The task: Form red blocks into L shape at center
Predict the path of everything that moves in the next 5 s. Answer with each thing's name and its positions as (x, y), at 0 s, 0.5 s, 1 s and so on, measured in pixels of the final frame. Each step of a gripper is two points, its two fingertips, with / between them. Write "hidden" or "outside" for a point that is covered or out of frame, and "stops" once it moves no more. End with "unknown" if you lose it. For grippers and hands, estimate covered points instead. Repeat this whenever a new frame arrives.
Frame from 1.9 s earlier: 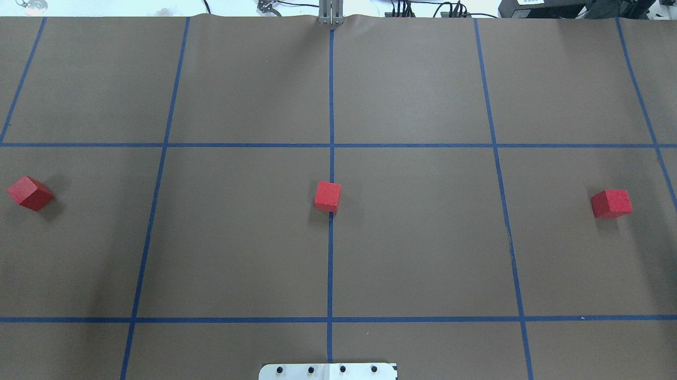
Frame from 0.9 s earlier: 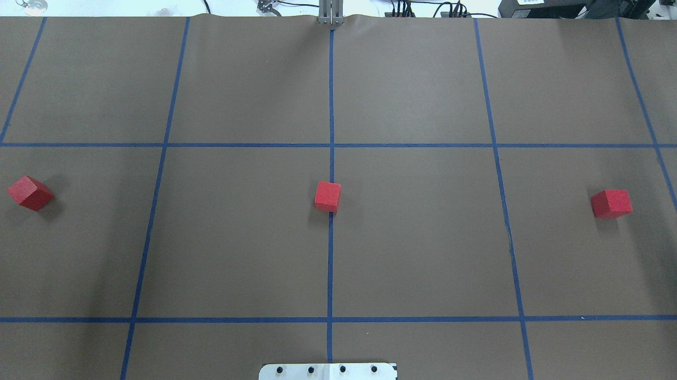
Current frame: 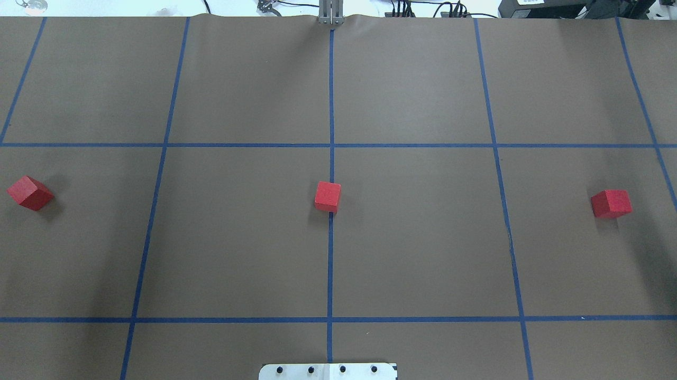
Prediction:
red cube: (611, 204) (611, 204) (611, 204) (611, 204) (611, 204) (610, 205) (588, 192) (477, 202) (376, 217) (322, 224) (322, 224)
robot's right gripper: outside (638, 176)/(675, 174) (608, 190)/(643, 188) (605, 198)/(640, 195) (598, 205)/(633, 202) (600, 206)/(620, 204) (580, 193)/(600, 191) (472, 198)/(493, 201) (351, 219)/(376, 222) (308, 225)/(333, 226) (312, 225)/(336, 226)

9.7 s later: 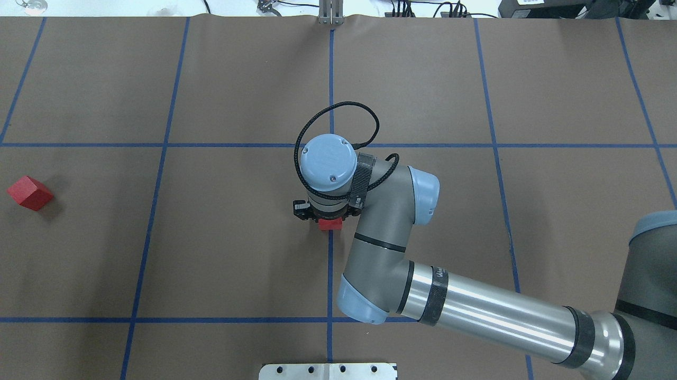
robot's left gripper: outside outside outside outside outside outside outside outside outside outside outside/(28, 169)
robot's right gripper: (319, 219)/(341, 217) (319, 219)/(341, 217) (317, 219)/(340, 217) (317, 217)/(340, 215) (318, 217)/(340, 215) (319, 217)/(341, 215) (317, 218)/(345, 215) (310, 217)/(349, 213) (321, 213)/(361, 210) (388, 188)/(430, 189) (464, 160)/(506, 166)

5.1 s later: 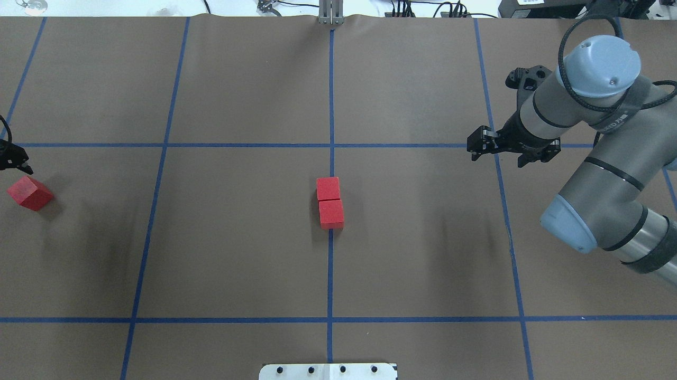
red cube: (31, 193) (31, 193) (31, 193) (31, 193) (44, 188) (90, 176) (209, 171) (268, 173) (293, 179) stops
robot's left gripper: outside/(29, 171) outside/(34, 173) (9, 197)/(46, 173) (16, 201)/(47, 181) (39, 196)/(59, 182) (104, 172)/(122, 156) (205, 181)/(218, 162) (261, 185)/(270, 166) (293, 191)/(300, 172) stops
robot's right gripper: (474, 158)/(516, 164) (486, 152)/(528, 158) (488, 150)/(530, 156) (489, 149)/(531, 155) (494, 145)/(537, 151) (518, 142)/(561, 146) (534, 140)/(576, 144) stops

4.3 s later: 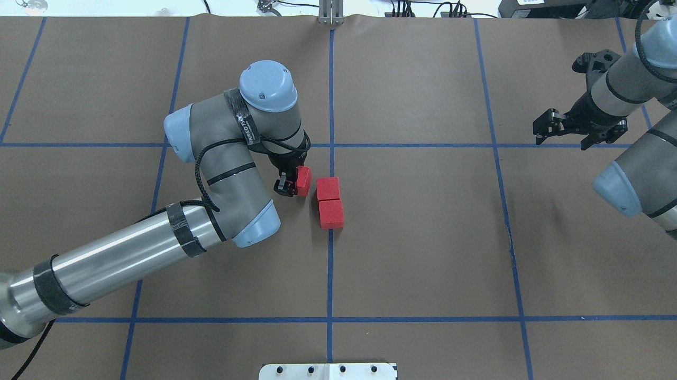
red cube: (298, 180) (294, 180) (289, 180) (286, 183) (289, 190) (295, 193) (303, 192) stops
robot's left gripper: (294, 191)/(300, 171) (294, 191)/(298, 172) (289, 194)/(292, 173) (285, 194)/(287, 173) (287, 201)/(288, 180) (295, 205)/(295, 185) (304, 203)/(303, 182) stops

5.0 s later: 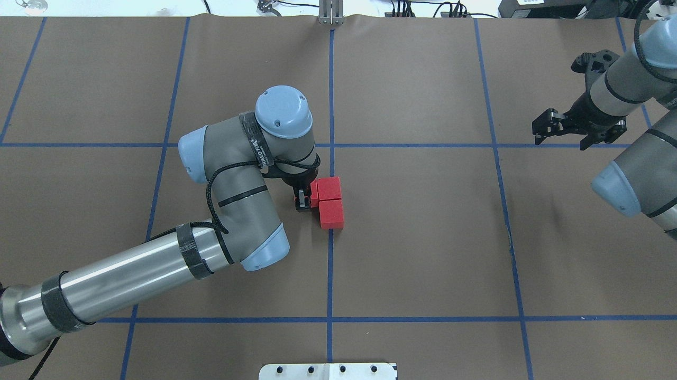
robot's left gripper: (307, 205)/(306, 184) (307, 205)/(306, 184) (307, 204)/(306, 184) (307, 205)/(306, 184) (310, 209)/(308, 174) (310, 206)/(308, 171) (307, 204)/(306, 166) (234, 227)/(253, 184) (99, 191)/(144, 163) outside/(11, 126) outside
robot's right gripper: (537, 142)/(579, 146) (537, 142)/(579, 146) (537, 142)/(579, 146) (537, 142)/(579, 146) (537, 141)/(578, 146) (537, 141)/(578, 146) (536, 141)/(578, 146) (544, 134)/(586, 140) (598, 126)/(642, 133) (664, 121)/outside outside

